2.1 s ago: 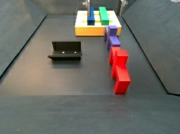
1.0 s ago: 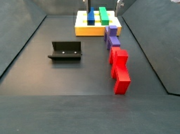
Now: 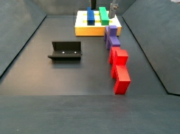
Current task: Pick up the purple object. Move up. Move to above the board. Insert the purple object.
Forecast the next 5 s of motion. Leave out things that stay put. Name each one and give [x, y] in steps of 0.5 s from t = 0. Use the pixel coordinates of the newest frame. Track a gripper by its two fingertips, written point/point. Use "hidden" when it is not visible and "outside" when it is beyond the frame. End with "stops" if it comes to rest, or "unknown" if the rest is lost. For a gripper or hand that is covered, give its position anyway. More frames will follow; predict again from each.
purple three-legged block: [112, 39] [112, 39] [112, 39] [112, 39] [112, 39] [112, 39] [112, 39] [111, 39] [109, 39] [109, 38] [110, 30]
gripper: [93, 9]/[110, 17] [96, 7]/[106, 16] [101, 12]/[105, 21] [103, 18]/[105, 27] [109, 23]/[113, 33] [109, 26]/[114, 36] [108, 26]/[113, 36] [109, 28]/[111, 32] [107, 28]/[109, 32] [107, 27]/[110, 31] [109, 16]/[111, 20]

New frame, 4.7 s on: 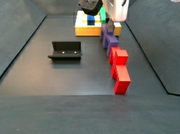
purple three-legged block: [109, 38] [111, 25] [117, 1] hidden hidden hidden hidden hidden [94, 0] [94, 1] [95, 1]
gripper: [107, 26]/[109, 31] [108, 10]/[111, 14] outside outside outside outside outside outside outside outside outside

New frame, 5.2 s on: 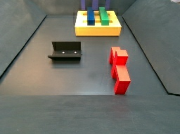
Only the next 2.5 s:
purple three-legged block: [95, 1] [96, 3] [97, 5] [97, 6] stops

